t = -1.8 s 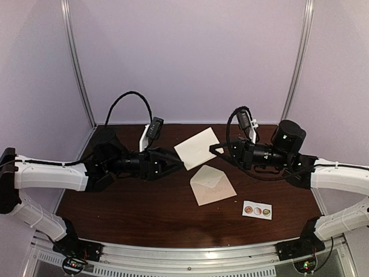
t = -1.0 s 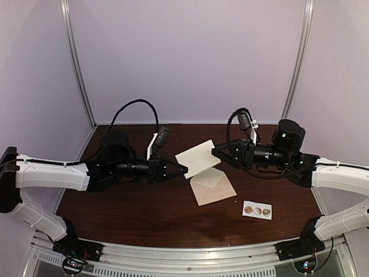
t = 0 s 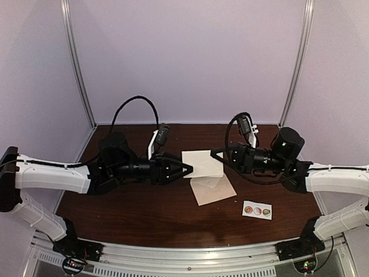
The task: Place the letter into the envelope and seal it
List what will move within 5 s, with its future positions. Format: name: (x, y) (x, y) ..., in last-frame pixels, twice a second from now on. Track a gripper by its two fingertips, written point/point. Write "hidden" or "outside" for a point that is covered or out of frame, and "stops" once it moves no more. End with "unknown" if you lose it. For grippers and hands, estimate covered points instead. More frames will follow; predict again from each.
folded cream letter: (202, 164) (209, 149) (210, 151) (211, 162) (208, 186) (208, 187) (206, 169) (199, 150) (186, 142) (168, 129) (134, 116)
robot's left gripper: (191, 165)/(192, 169) (193, 157)/(193, 159) (194, 154)/(194, 154) (196, 161)/(196, 161) (193, 181)/(193, 181) (194, 181)/(194, 181) (187, 158)/(191, 167) (190, 151)/(191, 153) (193, 154)/(193, 154) (158, 127)/(158, 127) (131, 119)/(131, 119)
robot's right gripper: (211, 153)/(211, 153) (220, 139)/(220, 139) (222, 141)/(222, 141) (221, 146)/(223, 140) (213, 174)/(213, 169) (209, 178)/(209, 177) (213, 158)/(213, 158) (210, 144)/(210, 144) (208, 141)/(208, 141) (209, 144)/(220, 144) (202, 169)/(217, 170)

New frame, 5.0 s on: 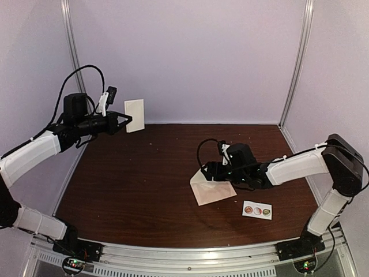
folded cream letter: (134, 115) (135, 118) (136, 118) (136, 118) (137, 126) (159, 161) (169, 179) (165, 189) (164, 194) (165, 198) (166, 202)
pale pink envelope: (212, 186) (211, 186) (205, 189) (195, 195) (189, 198) (188, 199) (188, 199) (185, 199) stops
robot's left gripper: (131, 119)/(131, 119) (132, 121)/(132, 121) (133, 121)/(133, 121) (133, 121)/(133, 121) (134, 129)/(134, 129) (158, 166)/(158, 166) (166, 181)/(166, 181) (161, 192)/(161, 192) (161, 199)/(161, 199) (160, 202)/(160, 202) (161, 204)/(161, 204)
robot's right gripper: (202, 169)/(217, 170) (196, 171)/(210, 172) (180, 184)/(191, 183) (168, 198)/(178, 195) (162, 195)/(173, 192) (200, 184)/(212, 183) (200, 195)/(211, 195) (195, 203)/(205, 204) (195, 200)/(206, 202) (194, 197)/(205, 199) (191, 198)/(202, 200)

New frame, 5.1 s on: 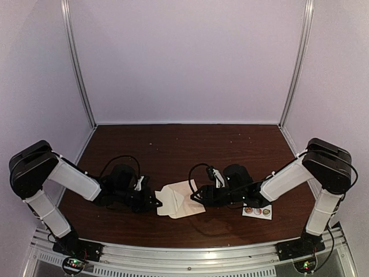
folded cream letter: (166, 203) (167, 202) (168, 201) (171, 200) (172, 199) (173, 199) (174, 198) stops
pale pink envelope: (183, 199) (179, 199) (176, 200) (174, 200) (172, 198) stops
robot's left gripper: (161, 204)/(161, 204) (162, 204)/(162, 204) (164, 204)/(164, 204) (168, 202)/(168, 202) (160, 197)/(167, 194) (160, 195)/(165, 194) (161, 197)/(164, 197) (165, 197)/(165, 197) (166, 197)/(166, 197) (146, 180)/(150, 179) (140, 196)/(141, 196)
robot's right gripper: (191, 198)/(201, 200) (188, 199)/(198, 201) (185, 200)/(195, 202) (183, 201)/(193, 203) (188, 200)/(199, 202) (189, 200)/(199, 201) (185, 198)/(193, 200) (184, 198)/(191, 199) (184, 198)/(190, 199) (186, 194)/(193, 194) (180, 199)/(183, 199)

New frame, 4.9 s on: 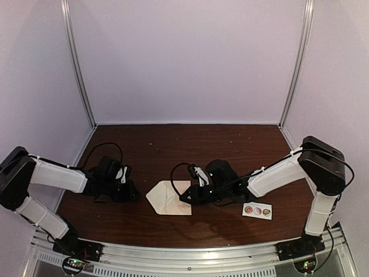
robot's left gripper: (139, 196)/(141, 195) (146, 197)/(146, 196) (152, 198)/(152, 197) (164, 197)/(164, 196) (171, 197)/(171, 197) (173, 201)/(173, 201) (168, 179)/(173, 178) (146, 131)/(155, 131) (128, 131)/(137, 131) stops
robot's right gripper: (180, 198)/(184, 198) (179, 202)/(182, 202) (179, 203)/(182, 203) (178, 203)/(181, 203) (178, 203)/(180, 203) (178, 202)/(181, 203) (200, 179)/(209, 179) (247, 188)/(258, 189) (257, 201)/(264, 202) (255, 207)/(261, 207) (254, 211)/(259, 211)

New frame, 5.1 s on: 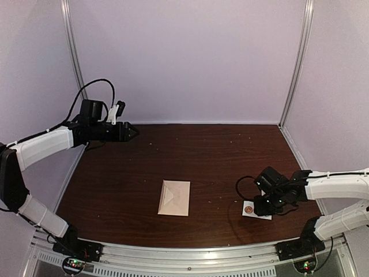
pale pink envelope: (174, 198) (174, 198) (174, 198) (174, 198) (174, 198) (174, 198) (176, 198) (181, 199) stops
round red sticker: hidden hidden hidden (245, 191) (223, 179) (212, 181) (200, 187) (189, 191) (185, 197) (186, 199) (188, 198)
robot's left gripper: (130, 134)/(139, 133) (130, 134)/(139, 133) (130, 135)/(139, 134) (131, 145)/(139, 144) (148, 187)/(154, 187) (161, 194)/(164, 194) (167, 198)/(170, 198) (174, 200)/(175, 200) stops
robot's right gripper: (254, 211)/(259, 211) (257, 211)/(258, 211) (258, 203)/(258, 203) (245, 190)/(245, 190) (222, 180)/(222, 180) (215, 184)/(215, 184) (201, 187)/(201, 187) (191, 192)/(191, 192) (184, 198)/(184, 198) (187, 199)/(187, 199) (189, 194)/(189, 194)

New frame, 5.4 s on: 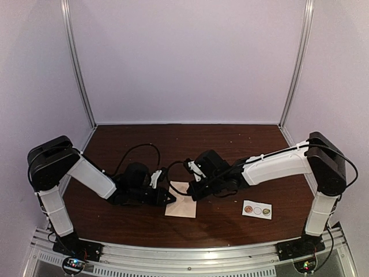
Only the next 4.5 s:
robot's right gripper: (188, 193)/(188, 193) (186, 196)/(186, 196) (184, 201)/(184, 201) (183, 202)/(183, 202) (176, 203)/(180, 201) (180, 192)/(180, 192) (183, 200)/(183, 200) (180, 197)/(180, 197) (187, 195)/(187, 195) (187, 196)/(187, 196)

